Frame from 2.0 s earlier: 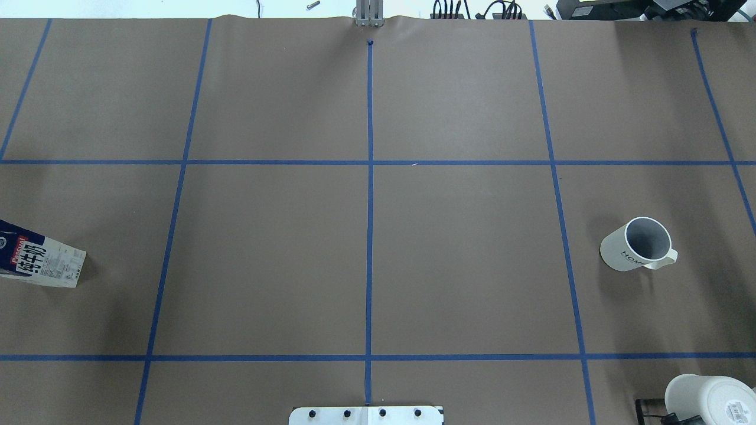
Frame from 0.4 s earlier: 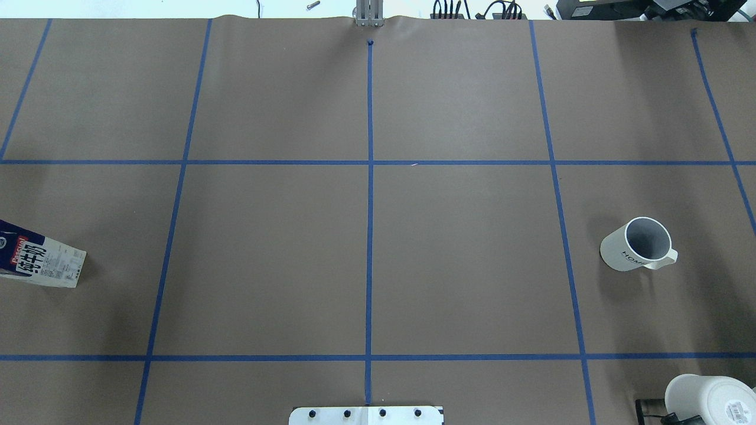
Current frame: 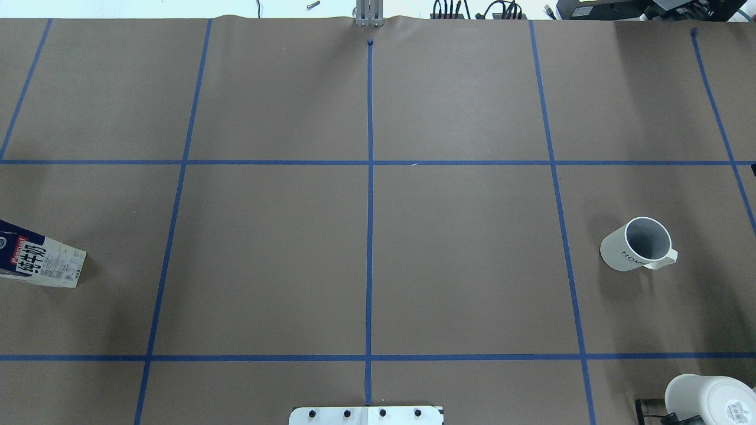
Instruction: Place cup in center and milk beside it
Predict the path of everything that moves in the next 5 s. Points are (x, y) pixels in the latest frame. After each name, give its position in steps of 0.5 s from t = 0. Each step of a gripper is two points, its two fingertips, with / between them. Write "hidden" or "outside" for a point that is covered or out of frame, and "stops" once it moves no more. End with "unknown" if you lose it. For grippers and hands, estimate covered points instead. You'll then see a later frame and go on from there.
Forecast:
white mug: (637, 244) (637, 244) (637, 244) (637, 244) (637, 244) (637, 244) (637, 242) (627, 238) (581, 228) (470, 226) (379, 224)
robot's right gripper: outside (730, 181)/outside (679, 200)/(716, 188) (659, 216)/(695, 199) (648, 229)/(681, 211) (650, 234)/(677, 217) (657, 230)/(666, 225) (657, 225)/(659, 224) (598, 215)/(600, 214) (467, 214)/(469, 214) (395, 214)/(396, 213)

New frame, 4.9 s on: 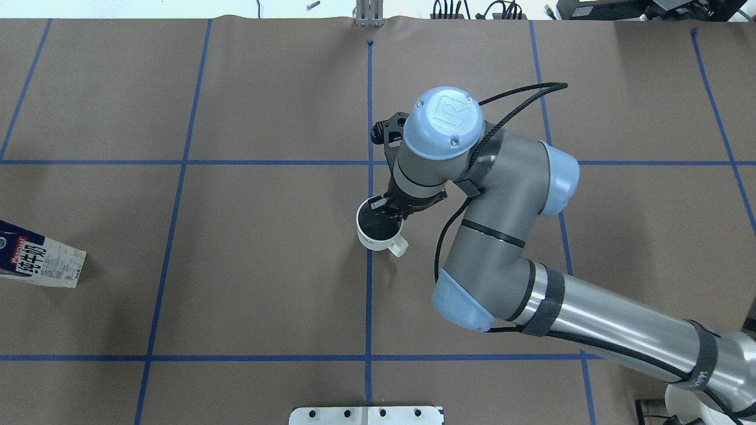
white mug: (380, 224) (373, 220) (367, 218) stops
robot's left gripper: outside outside outside outside outside outside outside outside outside outside/(17, 205) outside/(22, 217)
robot's right gripper: (402, 215)/(404, 214) (387, 208)/(389, 207) (382, 204)/(395, 201) (364, 200)/(409, 192) (442, 179)/(488, 173) (523, 171)/(568, 161) (552, 175)/(597, 164) (561, 179)/(606, 168) (564, 182)/(608, 171) (569, 185)/(614, 174) (570, 186)/(614, 174)

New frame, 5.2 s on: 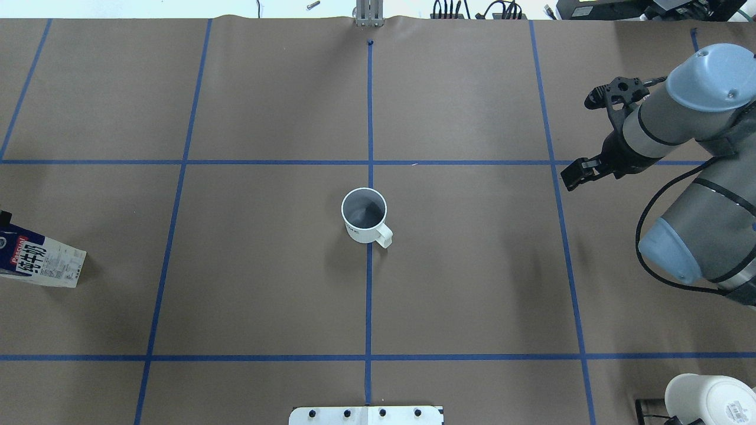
blue and white milk carton: (37, 256) (37, 256) (37, 256) (37, 256) (37, 256) (37, 256) (43, 246) (101, 220) (191, 207) (260, 206) (283, 198)
robot's left gripper: outside/(19, 219) outside/(13, 222) outside/(13, 223) outside/(15, 224) outside/(18, 224) outside/(19, 226) outside/(22, 222) (54, 174)/(99, 172) (171, 178)/(218, 176) (235, 177)/(280, 174) (261, 166)/(302, 163)
robot's right gripper: (570, 186)/(614, 174) (570, 186)/(614, 175) (570, 187)/(614, 175) (570, 187)/(614, 176) (570, 187)/(614, 176) (571, 188)/(615, 176) (577, 188)/(621, 177) (587, 185)/(633, 174) (600, 184)/(646, 174) (612, 186)/(658, 175) (613, 184)/(660, 173)

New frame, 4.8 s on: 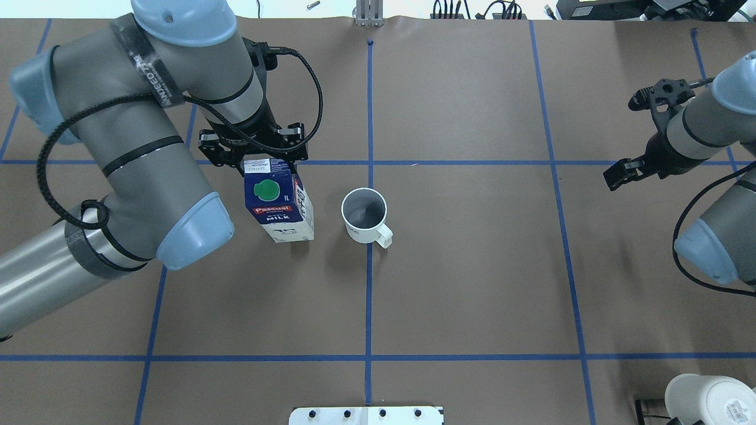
blue and white milk carton: (279, 201) (288, 195) (294, 198) (297, 200) stops
robot's left gripper: (252, 170)/(295, 167) (264, 165)/(305, 162) (270, 171)/(311, 167) (270, 171)/(316, 167) (236, 138)/(291, 131) (100, 110)/(155, 115) outside/(20, 122) outside outside outside outside
robot's right gripper: (613, 185)/(659, 174) (614, 184)/(660, 173) (614, 184)/(660, 173) (614, 185)/(660, 174) (615, 181)/(662, 170) (643, 159)/(692, 149) (687, 148)/(735, 138) (709, 147)/(751, 139) (705, 139)/(747, 134) (719, 131)/outside (743, 138)/outside

